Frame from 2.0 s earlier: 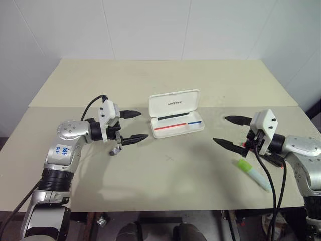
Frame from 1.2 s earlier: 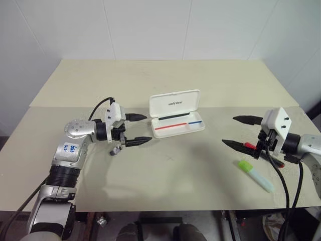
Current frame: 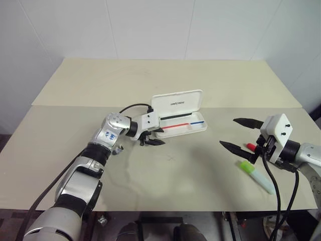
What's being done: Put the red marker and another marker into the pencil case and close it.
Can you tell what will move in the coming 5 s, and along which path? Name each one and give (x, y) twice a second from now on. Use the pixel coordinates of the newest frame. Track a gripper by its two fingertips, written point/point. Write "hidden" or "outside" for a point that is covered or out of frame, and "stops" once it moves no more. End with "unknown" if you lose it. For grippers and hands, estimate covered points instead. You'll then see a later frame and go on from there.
white pencil case: (177, 114) (178, 114) (180, 115) (181, 121) (187, 129) (189, 141) stops
red and black marker: (265, 156) (265, 156) (265, 156) (265, 156) (265, 156) (265, 156) (265, 156) (265, 156) (265, 156) (262, 154) (251, 150)
left gripper: (164, 132)/(165, 143) (168, 133)/(170, 144) (167, 135)/(169, 139) (166, 140)/(167, 145) (171, 150)/(172, 155) (172, 162)/(173, 166) (178, 161)/(178, 169) (176, 134)/(174, 163) (151, 129)/(149, 156) (145, 124)/(144, 152) (143, 124)/(142, 152)
right gripper: (233, 120)/(219, 141) (236, 116)/(221, 138) (237, 115)/(222, 136) (237, 115)/(222, 137) (236, 115)/(222, 136) (236, 117)/(221, 138) (234, 116)/(219, 137) (239, 122)/(226, 141) (265, 144)/(253, 160) (267, 153)/(259, 163) (253, 149)/(250, 154)

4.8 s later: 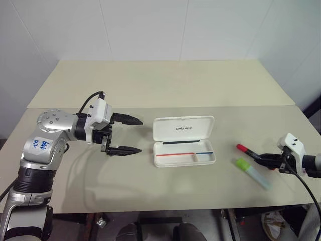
red and black marker: (256, 157) (243, 141) (200, 143) (192, 146) (186, 149) stops
green-capped highlighter: (257, 177) (257, 177) (257, 177) (257, 177) (257, 177) (257, 177) (257, 177) (257, 177) (258, 174) (249, 158) (213, 151)
left gripper: (143, 123)/(142, 150) (143, 127)/(141, 154) (140, 130)/(139, 155) (142, 130)/(142, 155) (143, 131)/(145, 156) (150, 132)/(150, 157) (156, 135)/(156, 160) (161, 136)/(160, 162) (158, 136)/(157, 161) (152, 135)/(152, 159) (145, 137)/(145, 161)
right gripper: (257, 156)/(254, 160) (246, 139)/(244, 146) (201, 140)/(201, 147) (192, 137)/(193, 151) (182, 131)/(184, 154) (215, 135)/(215, 159) (244, 153)/(238, 173) (268, 168)/(256, 184) (265, 170)/(257, 179) (252, 155)/(247, 163) (212, 146)/(212, 156)

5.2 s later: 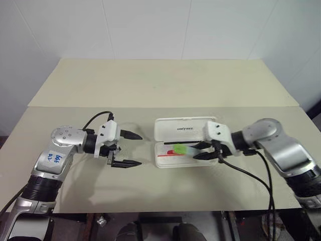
green-capped highlighter: (193, 152) (180, 157) (177, 159) stops
small purple-grey eraser: (115, 150) (115, 150) (115, 150) (115, 150) (115, 150) (115, 150) (115, 150) (115, 150) (116, 150) (117, 149) (125, 143)
left gripper: (142, 139)/(142, 163) (143, 140)/(143, 165) (142, 140)/(142, 165) (142, 139)/(143, 164) (120, 133)/(128, 152) (102, 130)/(115, 144) (105, 137)/(117, 152) (108, 145)/(119, 161) (113, 147)/(121, 159) (117, 146)/(120, 151) (125, 141)/(128, 147)
right gripper: (191, 147)/(193, 157) (178, 150)/(180, 162) (176, 150)/(178, 163) (170, 144)/(175, 166) (180, 151)/(190, 173) (207, 136)/(205, 159) (202, 137)/(198, 159) (199, 137)/(194, 160) (200, 139)/(195, 161) (203, 139)/(198, 161) (215, 137)/(210, 160)

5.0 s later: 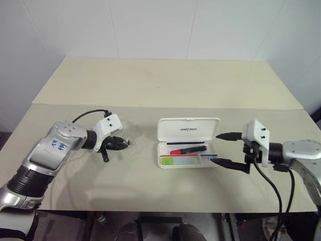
small purple-grey eraser: (125, 143) (141, 146) (172, 146) (192, 145) (208, 155) (213, 157) (211, 158) (209, 160) stops
left gripper: (125, 141)/(128, 147) (140, 143)/(142, 150) (171, 142)/(173, 149) (191, 141)/(193, 148) (207, 150)/(209, 158) (211, 153)/(213, 160) (212, 154)/(214, 163) (206, 144)/(207, 163) (185, 134)/(184, 154) (142, 112)/(144, 126) (145, 114)/(145, 117)
right gripper: (215, 137)/(210, 160) (226, 140)/(220, 162) (234, 143)/(226, 164) (236, 144)/(227, 164) (236, 144)/(227, 164) (238, 146)/(228, 166) (238, 146)/(228, 166) (237, 142)/(227, 163) (234, 137)/(225, 158) (234, 134)/(226, 154) (235, 125)/(227, 147)

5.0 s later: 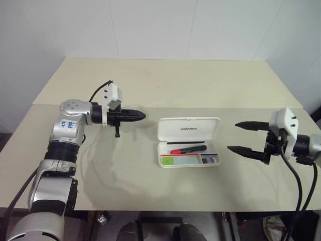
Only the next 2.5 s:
white pencil case: (187, 142) (187, 143) (189, 147) (190, 149) (190, 152) (190, 153)
left gripper: (145, 114)/(145, 117) (162, 121)/(162, 124) (171, 124)/(170, 127) (174, 129)/(173, 132) (177, 134)/(177, 136) (179, 137)/(179, 139)

